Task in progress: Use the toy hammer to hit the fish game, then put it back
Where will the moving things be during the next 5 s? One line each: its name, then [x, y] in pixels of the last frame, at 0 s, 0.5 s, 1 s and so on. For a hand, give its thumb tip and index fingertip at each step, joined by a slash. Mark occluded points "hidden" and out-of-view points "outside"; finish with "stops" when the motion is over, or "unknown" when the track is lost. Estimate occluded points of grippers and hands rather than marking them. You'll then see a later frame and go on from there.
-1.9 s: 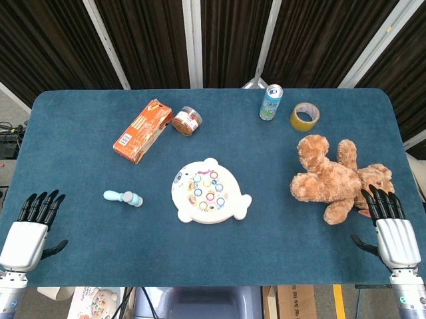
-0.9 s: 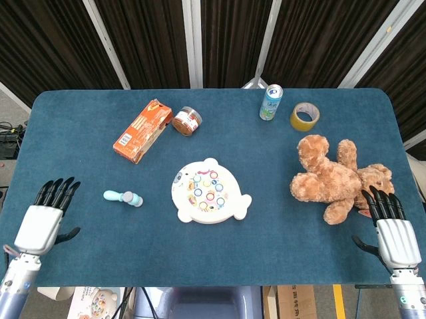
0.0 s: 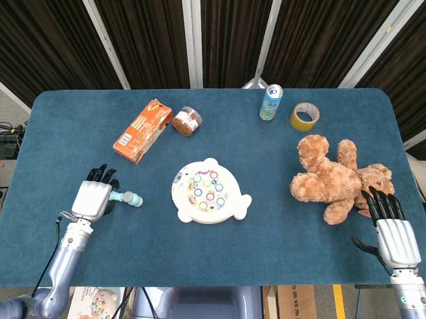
light blue toy hammer: [124, 198] [124, 198] [124, 198] [124, 199] [124, 198] [125, 193] [135, 184] [161, 177] [181, 173] [190, 170] [189, 171]
left robot hand: [114, 201]/[118, 183] [122, 201]/[124, 185] [123, 201]/[126, 187] [125, 202]/[128, 187] [126, 201]/[129, 187] [127, 197]/[130, 183] [136, 188]/[139, 174] [162, 181]/[166, 166] [182, 177]/[186, 162] [192, 173]/[196, 159] [192, 173]/[195, 158]

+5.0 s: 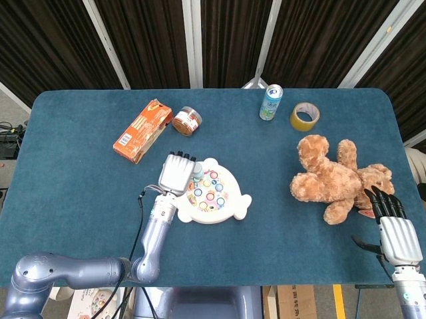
light blue toy hammer: [189, 171] [190, 172] [194, 169] [198, 175] [196, 176] [188, 175] [159, 178] [132, 188] [132, 195] stops
left robot hand: [192, 173]/[195, 158] [192, 175]/[195, 159] [196, 173]/[200, 158] [199, 179]/[204, 163] [198, 179]/[202, 164] [189, 178]/[193, 163] [160, 182]/[163, 167] [133, 192]/[135, 177] [133, 198]/[136, 184] [134, 200]/[136, 186] [132, 207]/[135, 185]

